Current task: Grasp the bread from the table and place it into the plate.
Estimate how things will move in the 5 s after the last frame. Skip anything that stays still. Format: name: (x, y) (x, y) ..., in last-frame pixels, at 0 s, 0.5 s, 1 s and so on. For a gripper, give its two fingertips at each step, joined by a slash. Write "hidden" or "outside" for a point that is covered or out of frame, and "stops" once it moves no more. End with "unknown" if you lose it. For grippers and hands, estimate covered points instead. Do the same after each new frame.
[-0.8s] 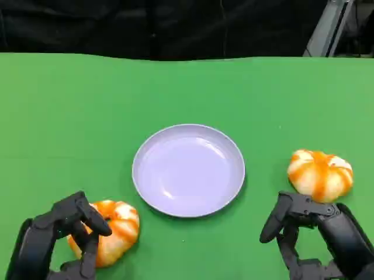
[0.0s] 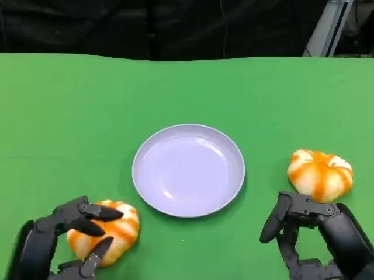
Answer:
orange-striped bread bun: (103, 233) (103, 233) (103, 233) (103, 229) (101, 221) (99, 205) (136, 171) (161, 173) (179, 186) stops
left gripper: (112, 237)/(123, 215) (116, 261)/(117, 193) (114, 270)/(117, 192) (108, 261)/(117, 206) (105, 248)/(113, 210) (105, 233)/(110, 199) (140, 201)/(147, 167) (160, 199)/(173, 150) (175, 205)/(195, 139) (167, 206)/(172, 131) (130, 209)/(143, 188)
right gripper: (279, 235)/(262, 241) (279, 235)/(262, 241) (278, 235)/(261, 241) (277, 235)/(260, 242) (277, 235)/(259, 242) (275, 235)/(258, 242) (275, 239)/(258, 245) (275, 240)/(258, 247) (275, 240)/(258, 247) (275, 242)/(258, 250) (278, 240)/(261, 246)

